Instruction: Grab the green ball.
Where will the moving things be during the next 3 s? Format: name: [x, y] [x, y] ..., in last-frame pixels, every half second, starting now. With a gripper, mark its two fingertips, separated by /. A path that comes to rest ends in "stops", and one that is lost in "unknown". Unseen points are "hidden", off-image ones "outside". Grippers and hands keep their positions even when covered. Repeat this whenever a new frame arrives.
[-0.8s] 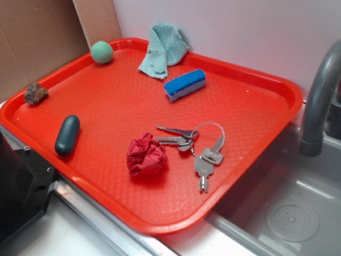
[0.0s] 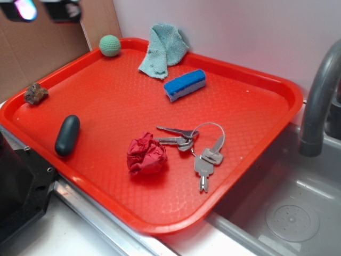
green crocheted ball: [110, 46] [111, 46] [111, 46] [109, 47] [108, 47] [107, 25] [106, 2]
robot's right gripper: [45, 24]/[82, 23] [78, 40]/[114, 30] [86, 33]/[119, 26] [98, 47]/[129, 44] [98, 52]/[125, 50] [107, 34]/[125, 33] outside

